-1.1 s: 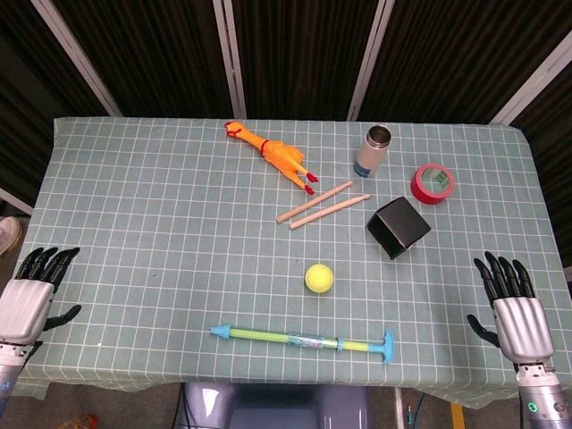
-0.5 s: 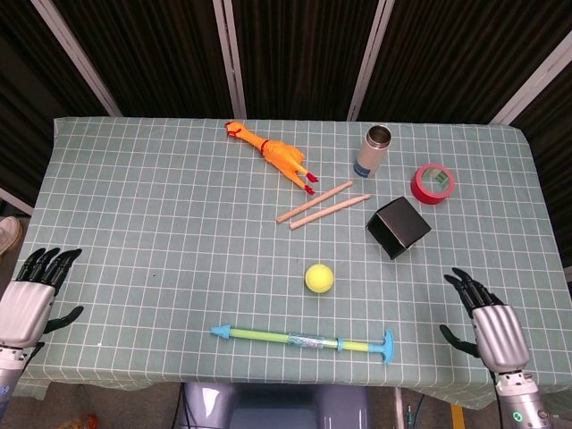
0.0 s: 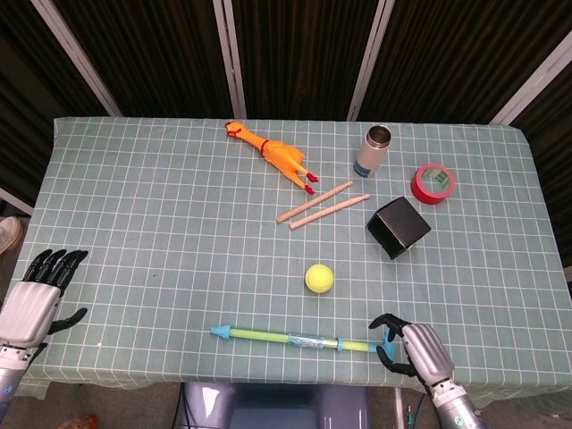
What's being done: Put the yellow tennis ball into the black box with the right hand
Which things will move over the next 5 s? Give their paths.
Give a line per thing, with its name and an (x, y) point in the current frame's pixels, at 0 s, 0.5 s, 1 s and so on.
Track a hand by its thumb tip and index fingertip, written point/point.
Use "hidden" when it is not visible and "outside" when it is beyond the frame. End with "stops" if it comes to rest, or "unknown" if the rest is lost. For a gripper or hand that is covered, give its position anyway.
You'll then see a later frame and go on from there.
yellow tennis ball: (319, 278) (319, 278) (319, 278) (320, 277) (321, 274) (327, 267) (340, 261) (362, 260) (382, 259) (393, 256) (397, 245)
green and blue water squirter: (304, 340) (304, 340) (304, 340) (304, 340) (304, 340) (304, 340) (303, 334) (303, 334) (308, 332) (313, 331) (314, 331)
left robot hand: (86, 310)/(87, 252) (82, 308)/(81, 250) (81, 305)/(81, 247) (80, 303)/(78, 245) (79, 300)/(76, 243) (80, 298)/(77, 241) (80, 298)/(77, 241) (81, 298)/(80, 242) stops
right robot hand: (377, 347)/(370, 327) (335, 335)/(327, 313) (307, 333)/(301, 306) (299, 322)/(295, 291) (301, 313)/(299, 277) (304, 299)/(305, 262) (306, 283)/(308, 248) (330, 291)/(332, 255) (352, 291)/(354, 255) (373, 295)/(372, 257) (386, 291)/(383, 252)

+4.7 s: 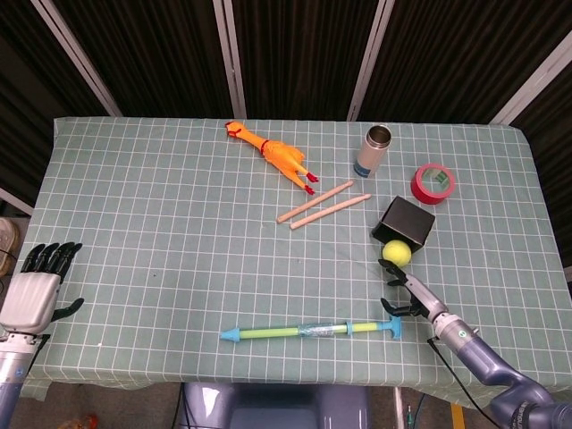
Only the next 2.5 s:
yellow tennis ball: (397, 254) (398, 239) (398, 231) hidden (399, 230) (399, 231)
right robot hand: (382, 299)/(379, 261) (390, 285)/(386, 246) (391, 279)/(387, 239) (394, 273)/(391, 234) (395, 288)/(390, 244) (435, 298)/(439, 248)

